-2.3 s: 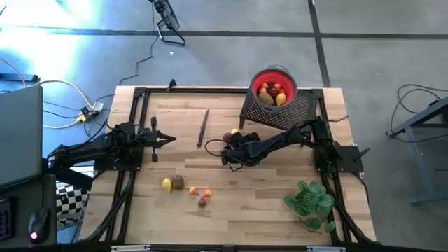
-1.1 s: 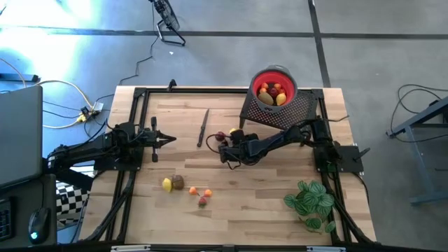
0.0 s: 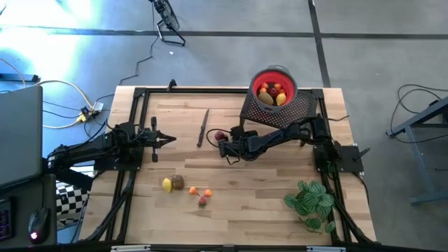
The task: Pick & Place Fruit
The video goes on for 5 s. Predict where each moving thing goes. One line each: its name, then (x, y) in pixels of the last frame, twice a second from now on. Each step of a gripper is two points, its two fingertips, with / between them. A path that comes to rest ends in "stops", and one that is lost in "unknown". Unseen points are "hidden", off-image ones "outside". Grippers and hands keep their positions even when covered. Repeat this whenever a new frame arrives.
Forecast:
yellow lemon: hidden hidden hidden hidden hidden hidden (227, 138) (231, 127) (249, 100) (262, 82) (273, 75)
robot's left gripper: (176, 140)/(176, 140) (176, 140)/(176, 140) (176, 140)/(176, 140) (176, 140)/(176, 140) (176, 140)/(176, 140) (176, 140)/(176, 140) (176, 140)/(176, 140) (176, 140)/(176, 140) (176, 138)/(176, 138) (175, 133)/(175, 133) (174, 129)/(174, 129)
robot's right gripper: (226, 135)/(238, 132) (228, 134)/(236, 132) (228, 134)/(236, 132) (228, 134)/(236, 133) (227, 136)/(235, 134) (226, 140)/(234, 138) (223, 141)/(231, 138) (227, 128)/(235, 125) (244, 103)/(253, 99) (257, 85)/(265, 82) (268, 76)/(277, 75)

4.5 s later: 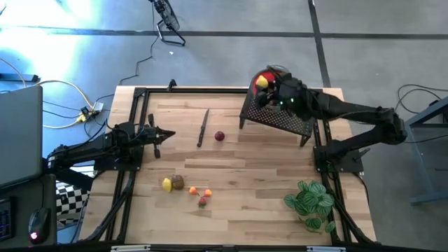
yellow lemon: (262, 82) (273, 75) (268, 80) (266, 82) (266, 84) stops
robot's right gripper: (257, 85)/(265, 82) (268, 76)/(277, 75) (263, 83)/(271, 81) (262, 85)/(270, 82) (260, 88)/(269, 85) (259, 89)/(269, 86) (260, 82)/(272, 78) (258, 89)/(266, 83) (254, 103)/(257, 100) (251, 117)/(252, 115) (248, 130)/(248, 130)

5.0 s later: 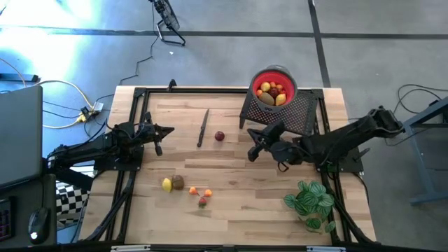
robot's left gripper: (174, 129)/(174, 129) (174, 127)/(174, 127) (176, 133)/(176, 133) (178, 133)/(178, 133) (181, 133)/(181, 133) (184, 127)/(184, 127) (193, 122)/(193, 122) (211, 123)/(211, 123) (213, 121)/(213, 121) (212, 121)/(212, 121) (214, 114)/(215, 125)
robot's right gripper: (248, 130)/(248, 130) (241, 144)/(241, 144) (237, 149)/(237, 149) (240, 148)/(240, 148) (258, 139)/(258, 139) (271, 136)/(271, 136) (274, 134)/(274, 134) stops

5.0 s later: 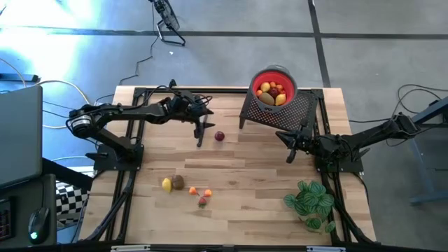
robot's left gripper: (214, 114)/(215, 125) (215, 117)/(215, 130) (216, 122)/(217, 134) (220, 125)/(220, 138) (220, 122)/(221, 135) (220, 123)/(221, 135) (219, 123)/(221, 136) (218, 124)/(220, 137) (219, 127)/(221, 139) stops

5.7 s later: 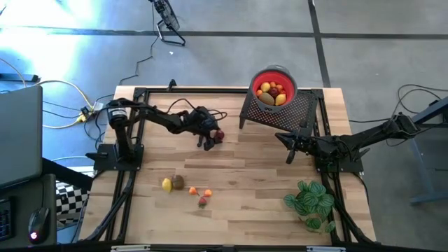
dark red plum: (219, 135) (219, 135) (219, 135) (219, 135) (220, 135) (220, 135) (225, 125) (231, 113) (241, 95) (249, 87) (258, 84)
robot's left gripper: (221, 130)/(222, 142) (221, 131)/(223, 142) (221, 131)/(223, 142) (221, 131)/(223, 142) (222, 132)/(223, 141) (222, 132)/(224, 140) (224, 127)/(226, 136) (234, 109)/(235, 120) (243, 87)/(245, 100) (254, 79)/(256, 92) (265, 70)/(268, 81)

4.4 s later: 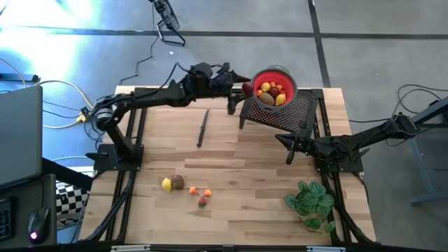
dark red plum: (247, 88) (257, 85) (266, 81) (266, 83) (265, 83) (263, 87) stops
robot's left gripper: (251, 79)/(253, 92) (264, 69)/(266, 81) (267, 77)/(270, 87) (267, 78)/(269, 88) (266, 79)/(269, 90) (266, 78)/(269, 90) (263, 77)/(266, 86) (252, 86)/(252, 90) (247, 87)/(247, 87) (228, 99)/(228, 99) (194, 104)/(194, 104)

